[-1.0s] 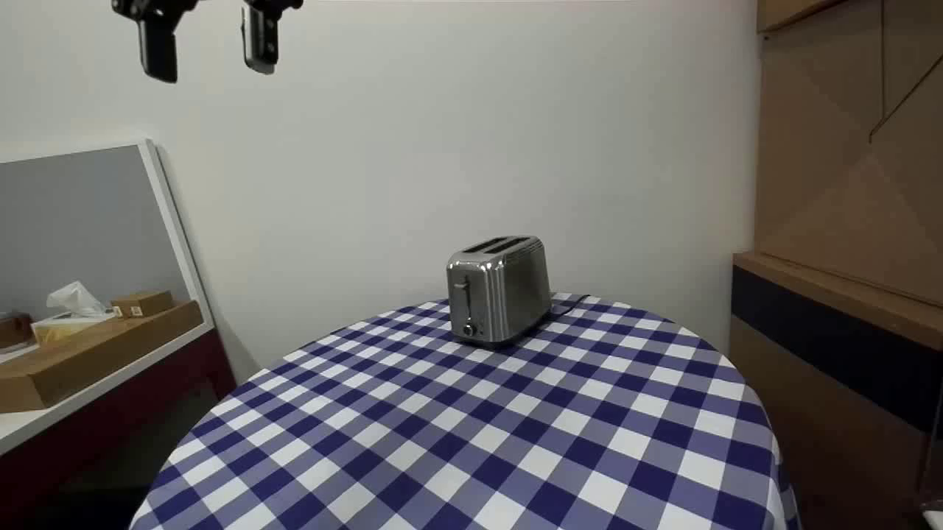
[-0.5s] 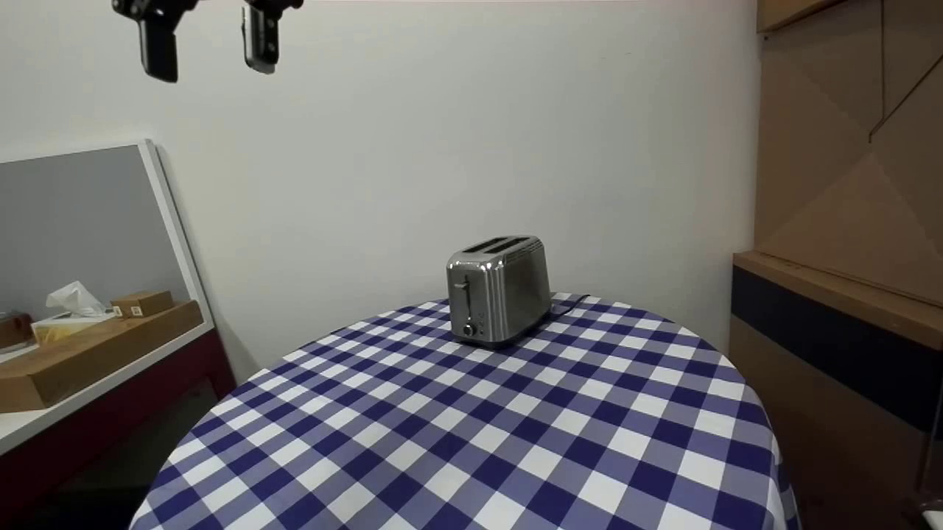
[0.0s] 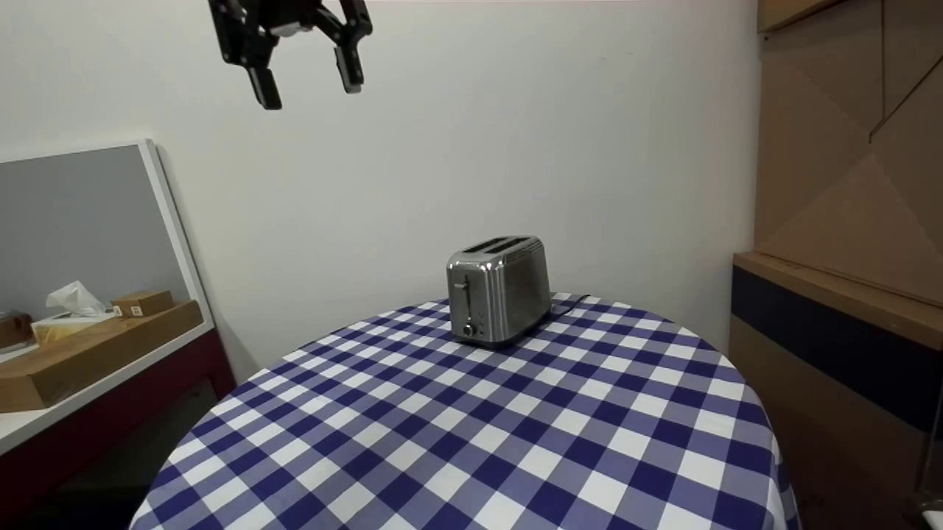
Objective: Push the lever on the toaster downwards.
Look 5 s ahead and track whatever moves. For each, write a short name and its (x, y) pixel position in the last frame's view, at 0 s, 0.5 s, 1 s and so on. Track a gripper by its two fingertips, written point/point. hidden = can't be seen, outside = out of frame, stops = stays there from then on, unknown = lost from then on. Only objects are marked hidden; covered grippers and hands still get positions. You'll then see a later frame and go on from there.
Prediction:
gripper: (353, 93)/(279, 110) (410, 156)/(354, 170) (441, 204)/(393, 212) (457, 217)/(422, 221) (451, 230)/(442, 231) (449, 247)/(449, 247) (455, 271)/(454, 271) (464, 294)/(463, 295) (466, 301)/(465, 301) (465, 298)/(465, 298) (464, 283)/(464, 283)

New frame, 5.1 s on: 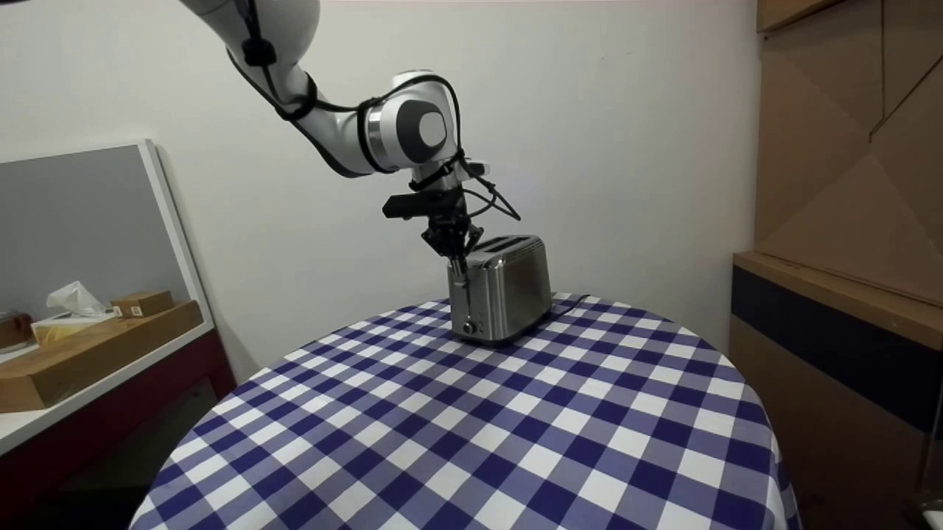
toaster lever: (460, 286) (460, 286) (461, 291) (465, 312) stops
gripper: (465, 276)/(465, 276) (465, 270)/(464, 270) (466, 286)/(466, 286) (467, 314)/(467, 314) (469, 318)/(468, 318) (477, 308)/(477, 308) (446, 268)/(446, 268) (419, 250)/(419, 250) (388, 236)/(383, 236) (319, 222)/(278, 224) (305, 173)/(238, 181)

